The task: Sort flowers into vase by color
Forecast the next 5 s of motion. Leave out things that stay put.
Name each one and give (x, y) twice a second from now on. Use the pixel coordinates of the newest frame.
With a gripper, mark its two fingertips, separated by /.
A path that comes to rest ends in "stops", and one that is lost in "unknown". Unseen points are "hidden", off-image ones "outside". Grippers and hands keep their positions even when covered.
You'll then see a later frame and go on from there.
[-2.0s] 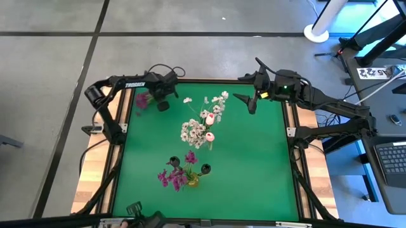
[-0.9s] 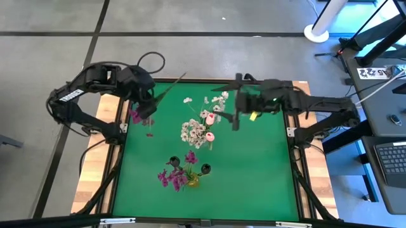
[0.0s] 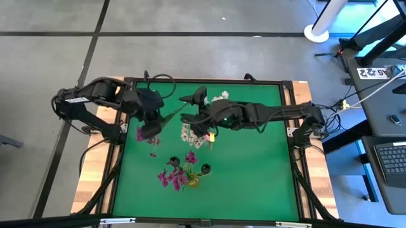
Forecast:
purple flower stem: (156, 129) (156, 136) (151, 129) (145, 123) (144, 112) (159, 90) (172, 105) (205, 110) (228, 105) (220, 113) (204, 115)
robot's left gripper: (163, 120)/(163, 120) (164, 127)/(164, 127) (164, 126)/(164, 126) (164, 117)/(165, 120) (159, 99)/(160, 106) (143, 88)/(143, 95) (143, 92)/(144, 100) (150, 105)/(151, 112) (155, 108)/(155, 115) (181, 129)/(180, 138) (202, 131)/(201, 144)
robot's right gripper: (181, 115)/(180, 99) (184, 110)/(183, 103) (185, 109)/(185, 107) (186, 107)/(186, 107) (187, 104)/(187, 103) (207, 93)/(207, 92) (219, 109)/(219, 109) (229, 113)/(229, 112) (240, 128)/(240, 127) (220, 133)/(220, 132) (213, 134)/(213, 133)

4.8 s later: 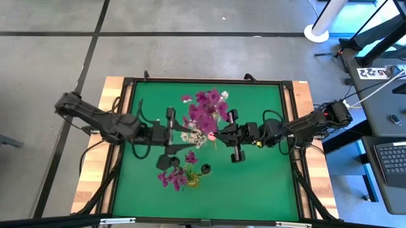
purple flower stem: (206, 115) (201, 116) (199, 116) (194, 116) (172, 118) (141, 122) (135, 140) (132, 160) (142, 172) (162, 168) (156, 163)
yellow vase with purple and black flowers: (185, 175) (185, 175) (185, 175) (185, 175) (185, 175) (185, 176) (189, 179) (191, 182) stops
robot's left gripper: (195, 134)/(194, 144) (210, 125)/(210, 139) (212, 121)/(211, 135) (211, 128)/(211, 129) (196, 128)/(196, 128) (161, 132)/(161, 132) (158, 170)/(158, 170) (144, 160)/(144, 160) (155, 185)/(155, 186) (174, 174)/(174, 174) (162, 162)/(162, 162)
robot's right gripper: (214, 134)/(214, 133) (212, 135)/(212, 134) (210, 136)/(210, 135) (209, 138)/(209, 136) (216, 146)/(213, 135) (232, 141)/(228, 121) (229, 138)/(227, 120) (228, 140)/(226, 122) (228, 141)/(226, 123) (232, 145)/(233, 130) (237, 151)/(238, 136)

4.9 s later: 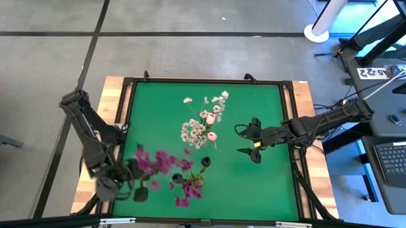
purple flower stem: (159, 167) (145, 149) (148, 149) (155, 159) (168, 164) stops
robot's left gripper: (168, 169)/(168, 169) (153, 153)/(153, 153) (160, 163)/(160, 163) (170, 171)/(170, 171) (181, 176)/(181, 176) (182, 173)/(182, 173) (183, 172)/(183, 173) (183, 171)/(183, 171) (180, 175)/(179, 175) (180, 175)/(180, 175) (184, 172)/(184, 172)
robot's right gripper: (237, 150)/(238, 135) (237, 149)/(238, 134) (235, 150)/(236, 135) (230, 169)/(229, 154) (217, 184)/(216, 168) (207, 183)/(206, 168) (205, 183)/(204, 168) (205, 184)/(203, 170) (201, 187)/(200, 172) (199, 184)/(199, 169) (192, 186)/(192, 172)

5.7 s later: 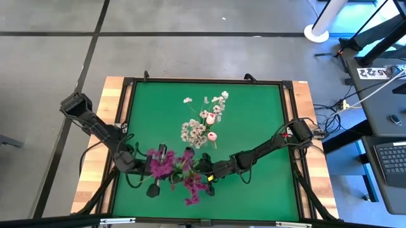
purple flower stem: (170, 165) (174, 165) (178, 165) (182, 165) (182, 164) (178, 161) (173, 161) stops
yellow vase with purple and black flowers: (192, 181) (190, 180) (188, 179) (187, 179) (186, 179) (186, 179) (184, 180) stops
robot's left gripper: (182, 172)/(182, 172) (184, 171)/(183, 171) (184, 171)/(184, 171) (186, 173)/(186, 173) (185, 172)/(185, 172) (184, 169)/(184, 174) (181, 167)/(179, 177) (174, 162)/(173, 172) (166, 161)/(163, 172) (159, 140)/(156, 152) (151, 105)/(152, 116)
robot's right gripper: (192, 186)/(192, 172) (192, 186)/(192, 172) (191, 185)/(191, 170) (190, 183)/(190, 169) (190, 182)/(190, 168) (190, 182)/(190, 167) (194, 177)/(194, 163) (199, 172)/(200, 157) (202, 170)/(202, 155) (216, 163)/(215, 146) (236, 137)/(238, 120)

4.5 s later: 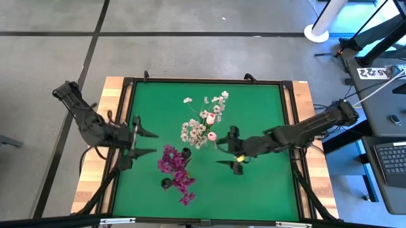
robot's left gripper: (159, 140)/(156, 152) (151, 105)/(152, 116) (152, 97)/(154, 108) (150, 103)/(150, 113) (155, 112)/(155, 121) (151, 111)/(151, 121) (157, 118)/(157, 125) (160, 124)/(160, 125) stops
robot's right gripper: (216, 163)/(215, 146) (236, 137)/(238, 120) (249, 121)/(251, 105) (250, 123)/(251, 109) (248, 127)/(249, 117) (263, 123)/(263, 113) (257, 128)/(258, 118) (256, 129)/(256, 120) (255, 128)/(255, 126) stops

